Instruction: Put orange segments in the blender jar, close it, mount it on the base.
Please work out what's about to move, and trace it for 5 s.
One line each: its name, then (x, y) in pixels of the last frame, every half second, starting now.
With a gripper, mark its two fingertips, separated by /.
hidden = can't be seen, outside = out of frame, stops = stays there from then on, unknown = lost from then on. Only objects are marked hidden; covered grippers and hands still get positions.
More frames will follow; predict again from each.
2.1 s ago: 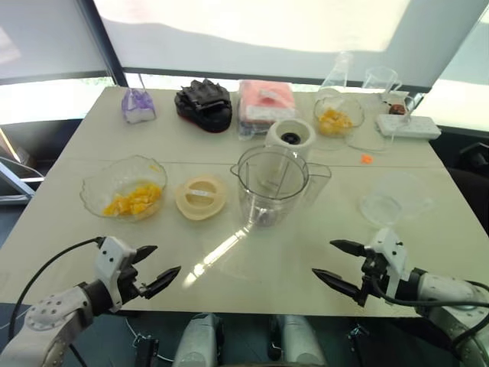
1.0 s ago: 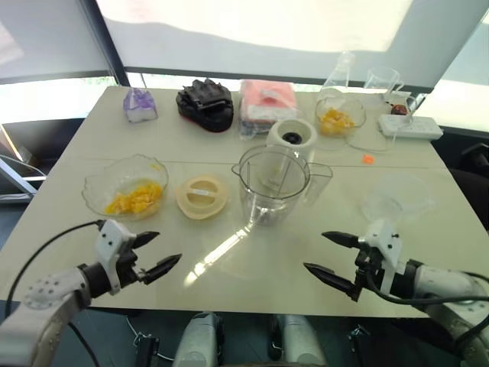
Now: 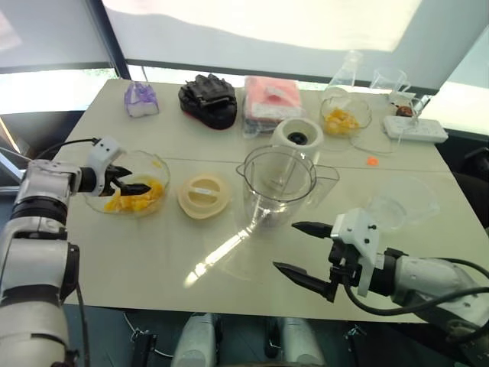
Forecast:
orange segments: (131, 200) (131, 200) (131, 199) (130, 198) (128, 196) (128, 196) (128, 196) (128, 196) (128, 196) (129, 196) (118, 180)
left gripper: (133, 173)/(151, 188) (145, 181)/(160, 192) (150, 182)/(158, 188) (137, 172)/(139, 175) (119, 161)/(123, 166) (128, 165)/(140, 179) (133, 172)/(143, 187) (131, 175)/(141, 190) (129, 179)/(137, 193) (134, 188)/(137, 193) (128, 172)/(130, 176)
right gripper: (291, 225)/(273, 262) (291, 218)/(270, 253) (290, 215)/(268, 249) (288, 219)/(267, 253) (286, 223)/(264, 258) (277, 234)/(257, 271) (278, 233)/(258, 270) (279, 232)/(260, 268) (277, 233)/(259, 268) (278, 229)/(259, 265) (277, 228)/(259, 263)

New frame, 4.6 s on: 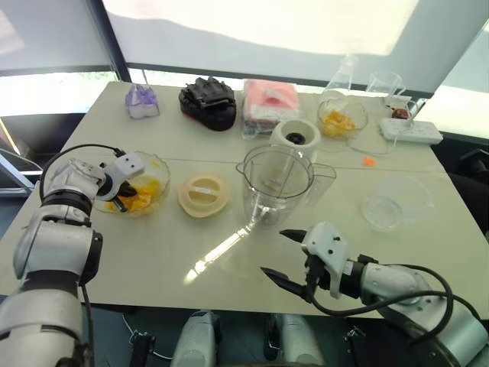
orange segments: (129, 196) (116, 176) (142, 157) (227, 142) (278, 146) (265, 180) (260, 200) (258, 213) stops
clear blender jar: (277, 186) (277, 186) (276, 186) (274, 185) (274, 185) (274, 185) (270, 184) stops
translucent measuring cup: (397, 203) (397, 203) (396, 202) (394, 200) (393, 199) (393, 199) (391, 196) stops
left gripper: (135, 189)/(137, 193) (126, 168)/(128, 172) (155, 150)/(157, 153) (240, 135)/(243, 138) (291, 137)/(293, 143) (266, 148)/(268, 163) (229, 123)/(235, 146) (204, 126)/(212, 154) (214, 155)/(224, 184) (224, 183)/(235, 215) (228, 189)/(240, 220)
right gripper: (279, 232)/(260, 267) (276, 227)/(258, 262) (279, 227)/(261, 260) (289, 233)/(268, 263) (297, 236)/(275, 264) (306, 226)/(282, 253) (321, 210)/(292, 233) (341, 201)/(310, 218) (395, 210)/(356, 219) (448, 218)/(403, 219) (453, 209)/(410, 210)

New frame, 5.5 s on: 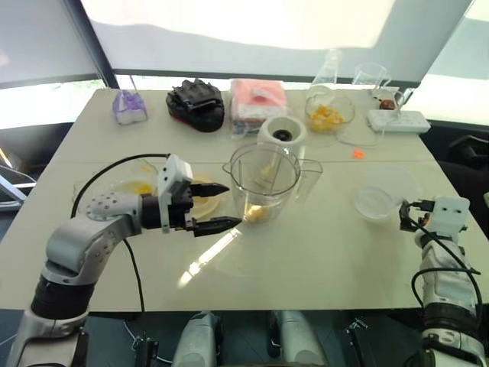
translucent measuring cup: (387, 193) (381, 188) (378, 187) (376, 186) (374, 185) (390, 160) (384, 127) (347, 103) (325, 112) (306, 128) (303, 130)
left gripper: (230, 189)/(242, 220) (228, 191)/(241, 221) (227, 192)/(241, 222) (229, 191)/(242, 222) (230, 190)/(244, 221) (219, 190)/(232, 221) (209, 187)/(222, 218) (205, 182)/(218, 211) (208, 178)/(221, 207) stops
right gripper: (445, 199)/(406, 200) (429, 197)/(395, 200) (418, 198)/(391, 199) (414, 194)/(395, 195) (409, 191)/(399, 190) (425, 163)/(417, 164) (423, 124)/(416, 127) (387, 87)/(381, 94) (362, 85)/(358, 93) (338, 90)/(332, 97) (333, 86)/(328, 94)

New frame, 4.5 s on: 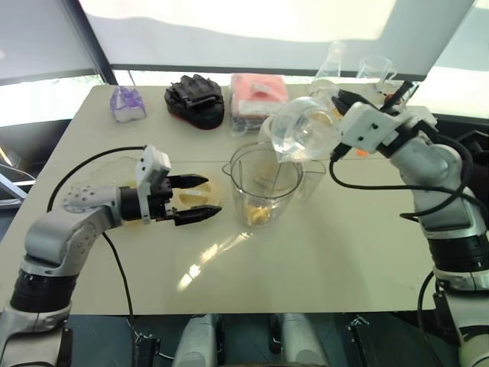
translucent measuring cup: (306, 128) (303, 130) (301, 132) (305, 119) (355, 108) (404, 146) (422, 191) (419, 202) (416, 200) (413, 198) (421, 204)
left gripper: (209, 180)/(222, 208) (208, 179)/(221, 207) (206, 178)/(219, 206) (206, 176)/(219, 204) (210, 175)/(222, 204) (216, 177)/(228, 206) (219, 180)/(232, 208) (218, 181)/(232, 209) (200, 171)/(216, 196) (183, 161)/(200, 184) (189, 167)/(198, 191)
right gripper: (338, 90)/(332, 97) (333, 86)/(328, 94) (328, 82)/(325, 91) (338, 78)/(331, 86) (398, 100)/(389, 105) (437, 154)/(428, 156) (440, 197)/(430, 197) (439, 207)/(424, 206) (454, 213)/(419, 213) (470, 218)/(414, 221) (410, 220)/(365, 233)

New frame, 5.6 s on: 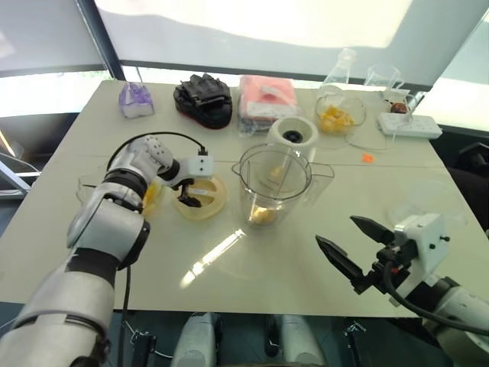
beige blender lid: (200, 196) (200, 197) (207, 156) (237, 106) (267, 124) (277, 155) (275, 168) (273, 174) (272, 175) (273, 176) (276, 177)
left gripper: (200, 183)/(201, 206) (203, 189)/(203, 200) (210, 151)/(210, 157) (241, 97)/(241, 109) (272, 114)/(271, 127) (284, 146)/(280, 157) (283, 159)/(278, 170) (280, 166)/(275, 177) (279, 169)/(275, 179) (280, 170)/(277, 180) (282, 172)/(282, 180)
right gripper: (350, 216)/(316, 235) (353, 209)/(317, 227) (347, 207)/(313, 223) (342, 209)/(309, 224) (340, 205)/(307, 218) (338, 200)/(304, 211) (334, 189)/(301, 201) (324, 179)/(301, 191) (315, 177)/(305, 186) (314, 179)/(308, 185) (316, 181)/(310, 187)

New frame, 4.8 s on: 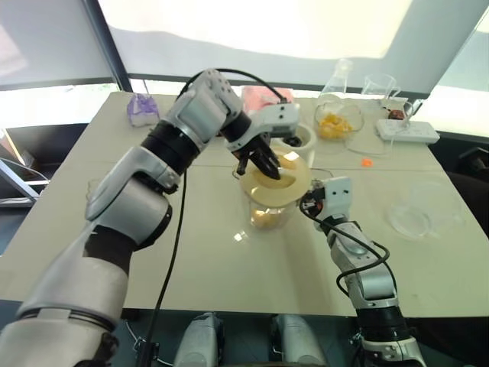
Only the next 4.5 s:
orange segments: (264, 219) (266, 219) (266, 219) (266, 218) (269, 216) (282, 207) (304, 169) (316, 114) (291, 121) (290, 119)
beige blender lid: (275, 177) (277, 178) (277, 179) (276, 175) (276, 169) (297, 154) (334, 96) (355, 12) (319, 37) (311, 37)
clear blender jar: (275, 190) (277, 191) (276, 191) (277, 190) (278, 187) (296, 175) (326, 130) (340, 68) (309, 83) (304, 83)
left gripper: (281, 171)/(280, 180) (283, 173)/(283, 181) (283, 172)/(283, 183) (283, 161)/(283, 186) (300, 127)/(297, 156) (265, 127)/(270, 151) (226, 156)/(241, 172) (235, 173)/(252, 189) (228, 161)/(247, 179) (217, 158)/(236, 176)
right gripper: (315, 180)/(309, 186) (317, 182)/(311, 187) (317, 182)/(311, 187) (317, 180)/(310, 186) (318, 176)/(312, 182) (343, 167)/(336, 174) (378, 126)/(370, 133) (388, 63)/(380, 70) (349, 77)/(342, 83) (343, 78)/(336, 84)

